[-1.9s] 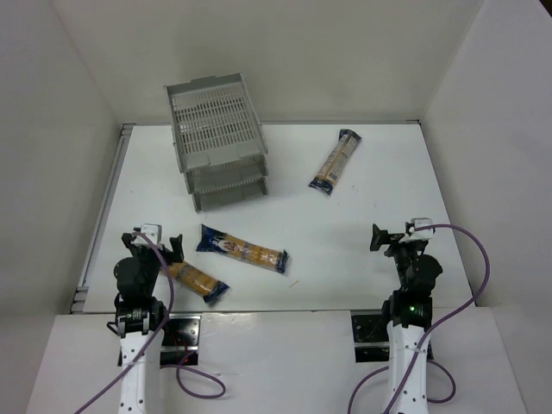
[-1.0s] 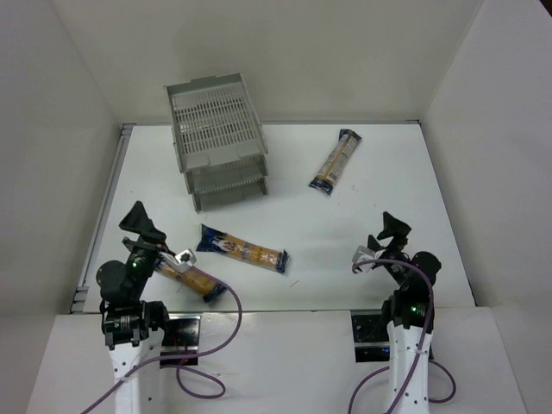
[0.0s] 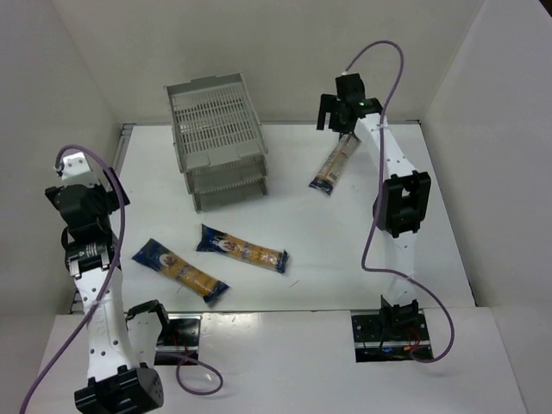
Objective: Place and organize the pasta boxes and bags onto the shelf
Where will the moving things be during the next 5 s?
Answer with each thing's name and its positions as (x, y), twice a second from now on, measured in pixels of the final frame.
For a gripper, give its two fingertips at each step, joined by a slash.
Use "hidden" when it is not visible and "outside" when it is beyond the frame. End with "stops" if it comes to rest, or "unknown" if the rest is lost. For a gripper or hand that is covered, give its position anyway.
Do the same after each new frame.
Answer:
spaghetti bag with white label: (336, 160) (335, 160) (332, 156) (308, 94) (207, 58) (210, 106) (212, 122) stops
robot's left gripper: (76, 197)/(111, 185) (77, 198)/(111, 185) (76, 195)/(109, 182) (80, 187)/(116, 178) (88, 184)/(125, 177) (93, 187)/(128, 179) (96, 191)/(130, 182) (89, 192)/(124, 183) (94, 202)/(128, 190) (102, 201)/(136, 191) (105, 205)/(137, 194)
robot's right gripper: (321, 129)/(347, 132) (323, 159)/(346, 166) (331, 161)/(338, 163) (310, 116)/(319, 118) (232, 57)/(242, 56) (203, 113)/(213, 113) (195, 113)/(222, 114) (165, 122)/(196, 106) (229, 207)/(248, 177) (271, 270)/(281, 240) (242, 263)/(257, 238)

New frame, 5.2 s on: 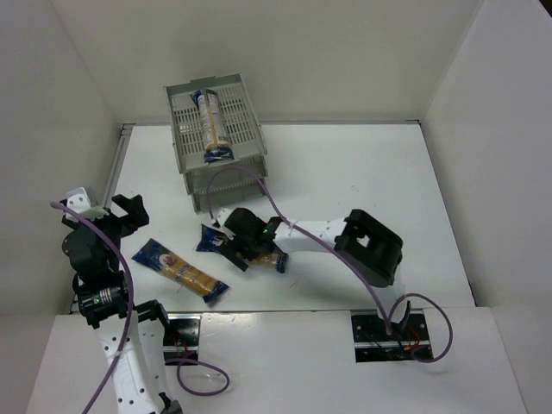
blue and yellow spaghetti bag: (241, 249) (241, 246) (241, 238) (245, 218) (236, 202) (228, 193) (224, 188) (223, 186) (220, 181) (214, 167) (215, 164)
robot's left gripper: (106, 207)/(138, 195) (106, 208)/(137, 196) (106, 209)/(137, 197) (104, 209)/(136, 197) (109, 208)/(141, 197) (174, 199)/(198, 205) (225, 210)/(240, 218) (226, 215)/(242, 217) (233, 214)/(240, 213) (214, 191)/(222, 188) (203, 174)/(222, 171)
robot's right gripper: (239, 262)/(254, 241) (240, 252)/(246, 243) (240, 245)/(245, 237) (243, 221)/(251, 216) (230, 203)/(240, 200) (219, 190)/(229, 188) (217, 189)/(227, 187) (215, 185)/(225, 184) (216, 183)/(227, 182) (213, 182)/(234, 177) (230, 194)/(244, 189)

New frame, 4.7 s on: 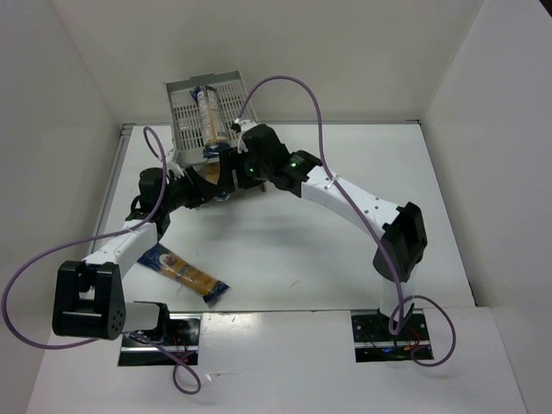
blue and yellow spaghetti bag: (214, 165) (215, 164) (215, 157) (214, 147) (213, 141) stops
blue and yellow spaghetti bag: (180, 271) (180, 271) (180, 271) (180, 271) (180, 271) (180, 271) (180, 271) (180, 271) (200, 271) (238, 246) (261, 219)
robot's left gripper: (213, 190)/(221, 187) (199, 176)/(219, 173) (154, 173)/(181, 174) (123, 190)/(151, 181) (120, 191)/(148, 181) (71, 208)/(103, 188) (40, 224)/(78, 199) (48, 224)/(86, 200) (49, 223)/(87, 200) (51, 220)/(89, 198) (63, 211)/(99, 191)
robot's right gripper: (219, 185)/(239, 179) (234, 194)/(240, 191) (229, 210)/(229, 210) (217, 176)/(217, 176) (214, 173)/(215, 173) (201, 216)/(217, 188) (184, 295)/(194, 267) (184, 291)/(195, 268) (195, 285)/(199, 275) (247, 246)/(252, 238) (267, 224)/(275, 219)

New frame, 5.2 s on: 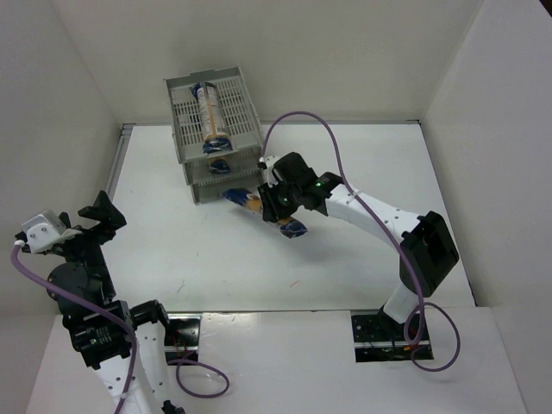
blue and yellow spaghetti bag: (264, 211) (260, 200) (240, 183) (234, 192) (230, 198) (230, 194) (228, 178) (225, 166) stops
robot's left gripper: (64, 210)/(100, 191) (64, 211)/(99, 191) (63, 211)/(98, 191) (67, 209)/(100, 189) (69, 208)/(103, 189) (78, 211)/(110, 192) (74, 212)/(107, 193) (75, 212)/(108, 193) (76, 212)/(109, 193) (83, 210)/(116, 193) (91, 207)/(123, 192)
robot's right gripper: (264, 218)/(273, 213) (260, 207)/(268, 203) (240, 189)/(249, 186) (226, 189)/(239, 185) (233, 208)/(233, 208) (247, 246)/(247, 246) (234, 203)/(234, 203) (230, 191)/(230, 191) (197, 201)/(210, 181) (345, 256)/(339, 227) (398, 226)/(421, 202)

